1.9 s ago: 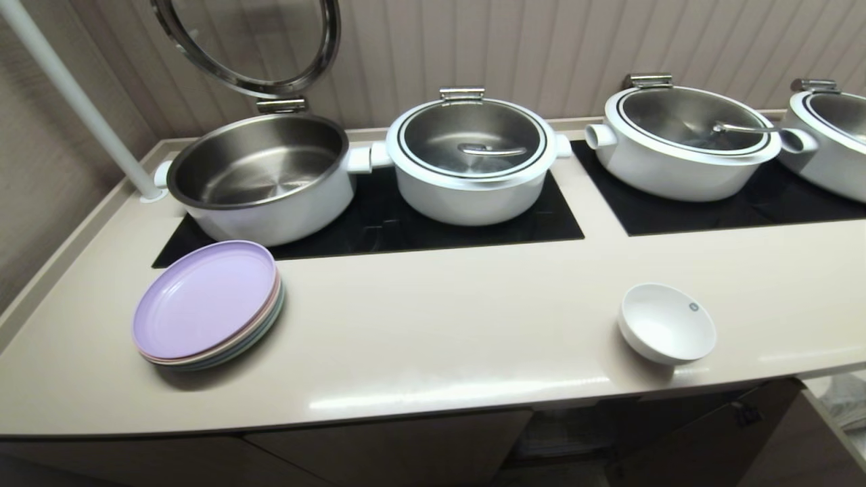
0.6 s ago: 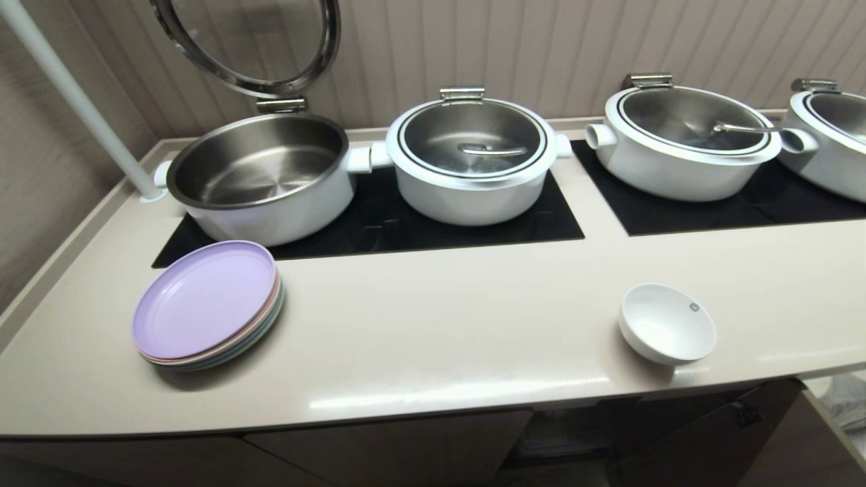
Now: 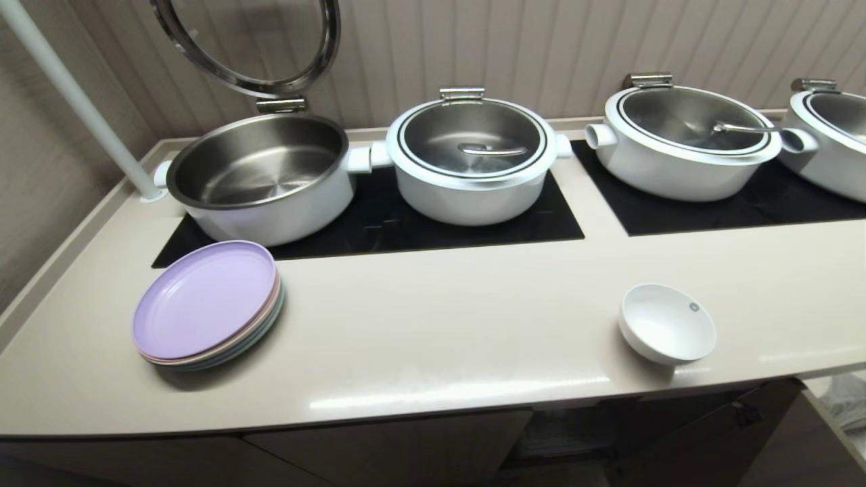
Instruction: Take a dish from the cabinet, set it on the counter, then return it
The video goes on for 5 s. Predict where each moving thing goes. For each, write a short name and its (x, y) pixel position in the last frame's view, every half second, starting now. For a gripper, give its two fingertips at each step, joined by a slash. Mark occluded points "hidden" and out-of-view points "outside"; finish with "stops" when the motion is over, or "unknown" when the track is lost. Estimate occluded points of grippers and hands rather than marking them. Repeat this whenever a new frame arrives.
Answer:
robot's right gripper: outside outside outside outside outside outside outside (851, 368)/(855, 368) (814, 345)/(818, 345) (770, 327)/(773, 326) (728, 292)/(730, 292)

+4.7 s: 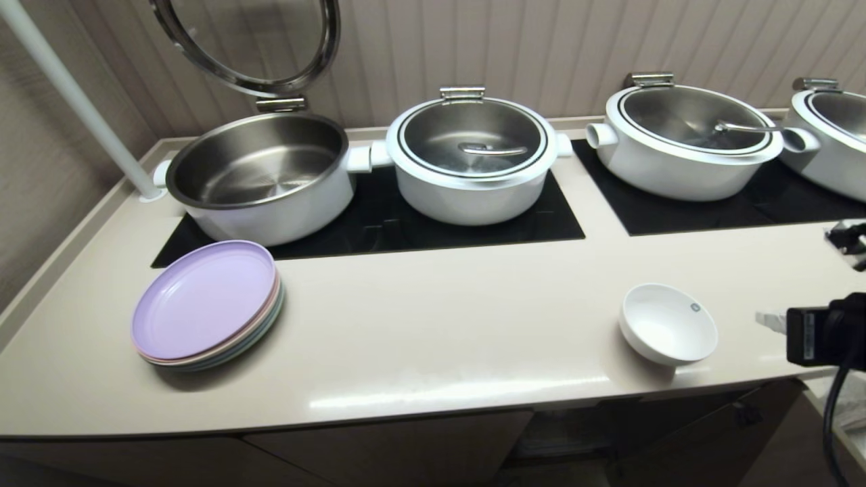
robot's right gripper: (749, 312)/(752, 312) (715, 290)/(718, 290) (710, 300)/(714, 299) (692, 304)/(735, 301) (682, 309)/(740, 304) (667, 313)/(728, 307) (647, 308)/(707, 301) (641, 317)/(700, 310) (633, 308)/(691, 303) stops

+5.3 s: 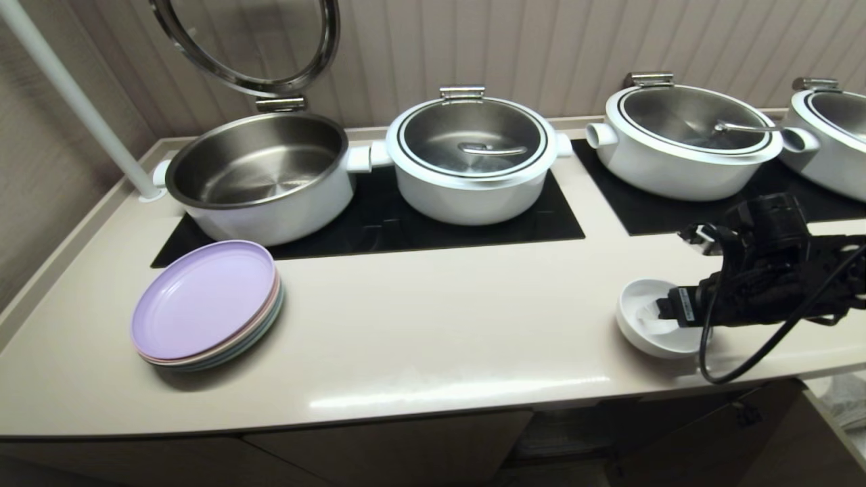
white bowl: (664, 319) (663, 317) (660, 311) (655, 302) (655, 303) (658, 310) (660, 314) (662, 317) stops
robot's right gripper: (630, 312)/(688, 308) (633, 312)/(686, 309) (650, 310)/(669, 309) (655, 309)/(667, 308) (661, 308)/(670, 308) (668, 313)/(675, 313) (671, 317)/(678, 318) (672, 321)/(678, 323) (675, 322)/(681, 323) stops

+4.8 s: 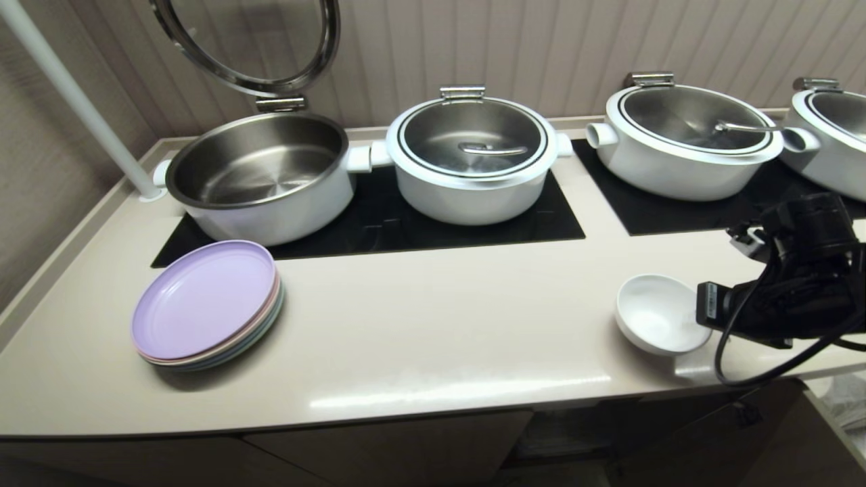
white bowl: (664, 315) (672, 322) (686, 333) (702, 356) (720, 402) (742, 446) (753, 466) (764, 486) stops
robot's right gripper: (676, 315)/(682, 317) (683, 320)/(689, 322) (698, 330)/(704, 331) (713, 352)/(720, 354) (730, 392)/(737, 394) (750, 440)/(757, 441) (763, 466)/(770, 467) outside outside outside outside

